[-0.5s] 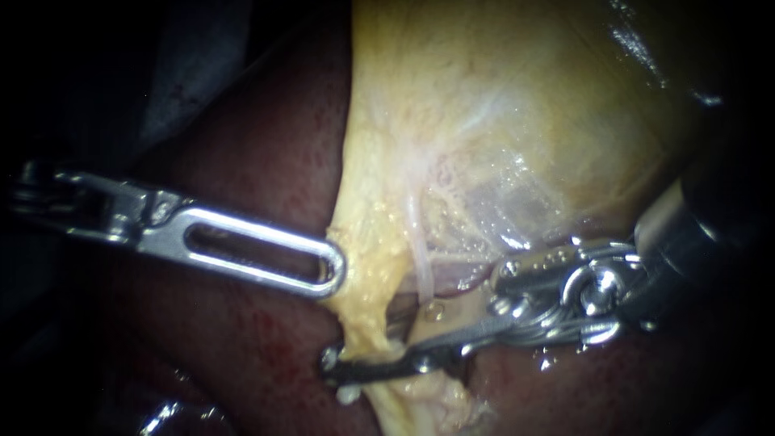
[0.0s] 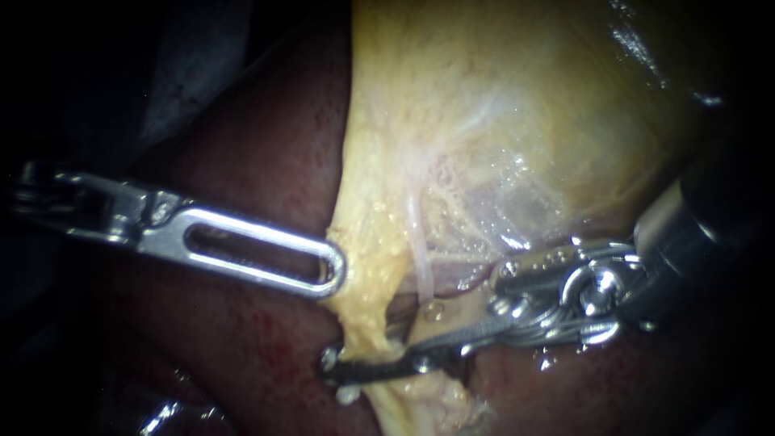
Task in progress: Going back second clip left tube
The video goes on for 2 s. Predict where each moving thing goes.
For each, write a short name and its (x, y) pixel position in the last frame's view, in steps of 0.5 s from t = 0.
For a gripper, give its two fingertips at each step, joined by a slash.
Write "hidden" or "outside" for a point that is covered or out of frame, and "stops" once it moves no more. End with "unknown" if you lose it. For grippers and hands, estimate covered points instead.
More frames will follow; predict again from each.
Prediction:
right gripper: (327, 356)/(326, 377) (341, 336)/(332, 393) (360, 320)/(349, 384) (464, 269)/(461, 336) (537, 224)/(539, 296)

